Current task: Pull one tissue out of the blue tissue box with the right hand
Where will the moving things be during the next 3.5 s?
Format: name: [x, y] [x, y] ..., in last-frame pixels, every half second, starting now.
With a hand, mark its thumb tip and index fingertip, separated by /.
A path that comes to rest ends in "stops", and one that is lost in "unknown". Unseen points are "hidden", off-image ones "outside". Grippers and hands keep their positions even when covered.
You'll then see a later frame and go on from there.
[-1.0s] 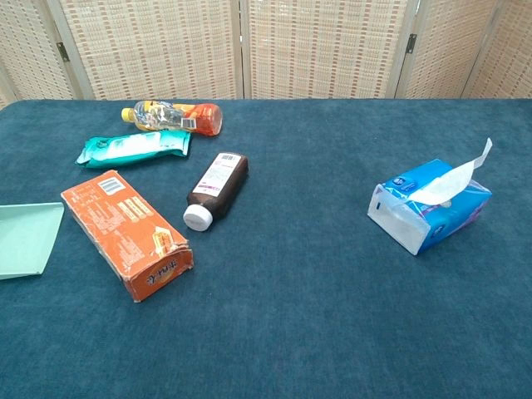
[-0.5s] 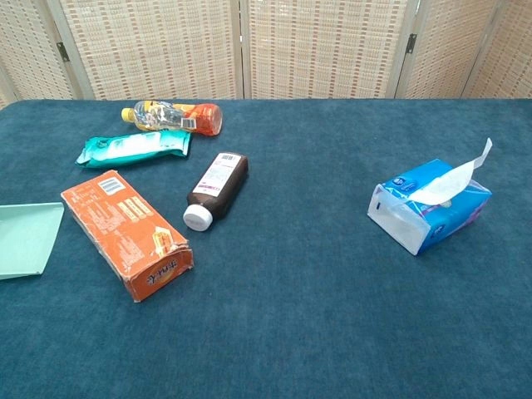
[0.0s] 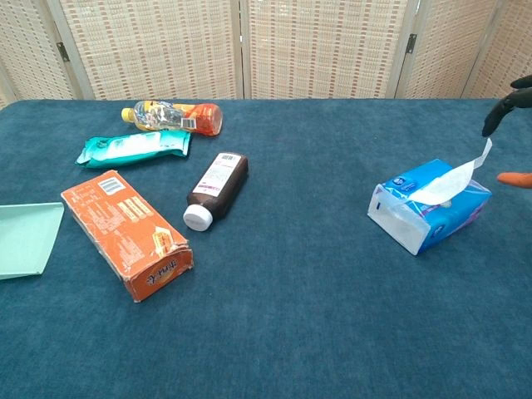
white tissue: [446, 184] [449, 183] [454, 163] [468, 159] [487, 233] [494, 302] [498, 295] [515, 283]
right robot hand: [499, 177]/[485, 134] [478, 181]/[476, 161] [484, 136]/[486, 127] [513, 72]/[514, 67] outside outside outside outside

